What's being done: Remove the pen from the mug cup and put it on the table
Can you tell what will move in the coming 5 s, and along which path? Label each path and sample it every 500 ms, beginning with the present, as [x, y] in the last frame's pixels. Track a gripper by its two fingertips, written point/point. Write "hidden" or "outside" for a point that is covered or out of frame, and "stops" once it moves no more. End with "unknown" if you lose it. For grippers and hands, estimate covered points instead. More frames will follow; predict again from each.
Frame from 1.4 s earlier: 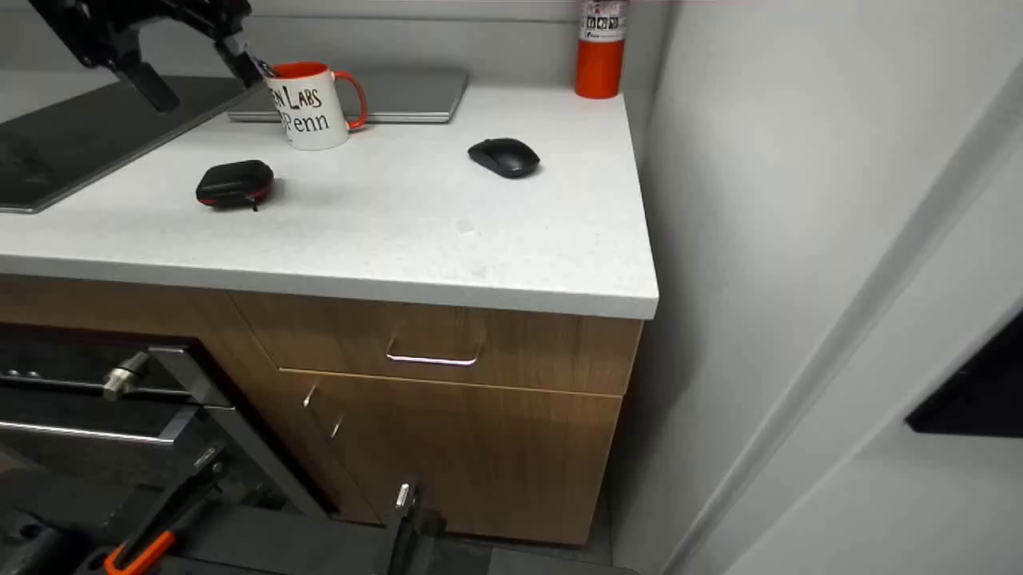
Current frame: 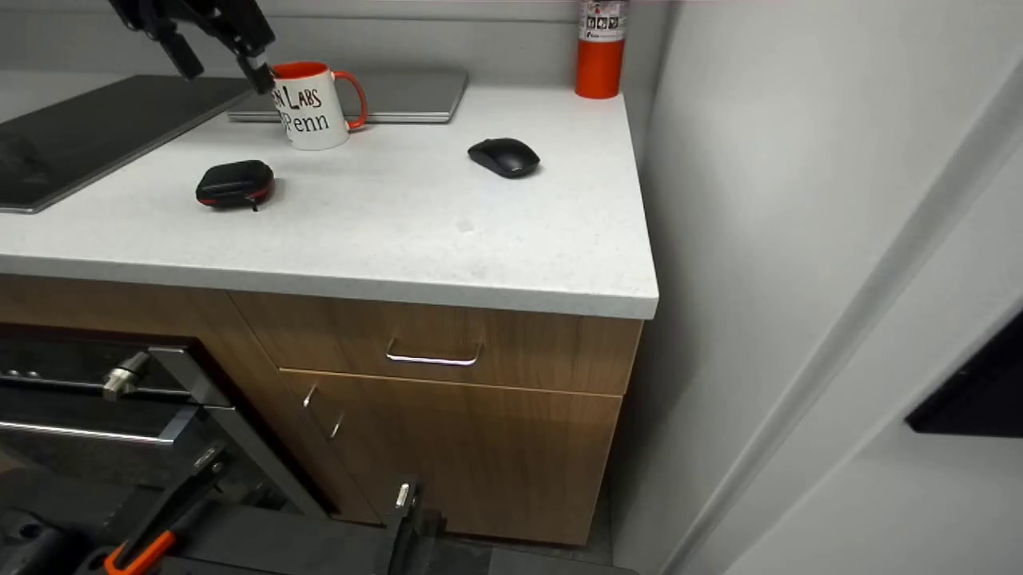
gripper: [264, 90]/[198, 76] [258, 77]/[196, 59] [260, 64]/[198, 45] outside outside [230, 6]/outside [246, 39]/[198, 29] [268, 64]/[225, 55] [282, 72]/[251, 61] [275, 61]/[266, 58] [275, 66]/[267, 63]

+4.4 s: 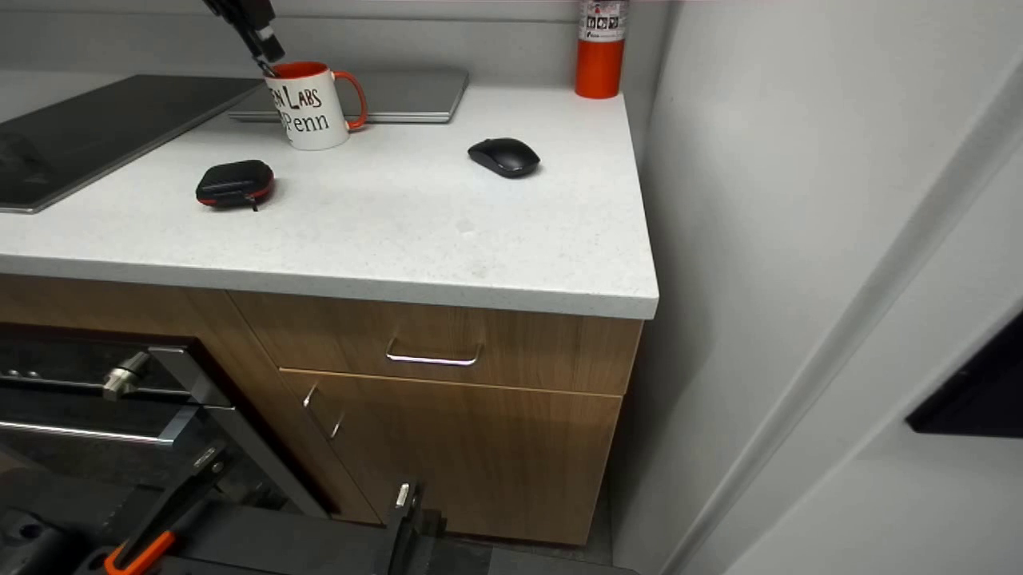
black pen: [288, 93] [288, 93] [291, 89] [291, 76] [297, 60] [304, 40] [337, 36] [331, 57] [329, 80] [344, 99] [361, 117]
gripper: [277, 58]/[263, 53] [274, 66]/[266, 63] [272, 63]/[266, 61] [267, 47]/[265, 46] [280, 27]/[278, 25] outside outside outside [324, 38]/[322, 35] [344, 55]/[343, 53] [363, 82]/[353, 69]

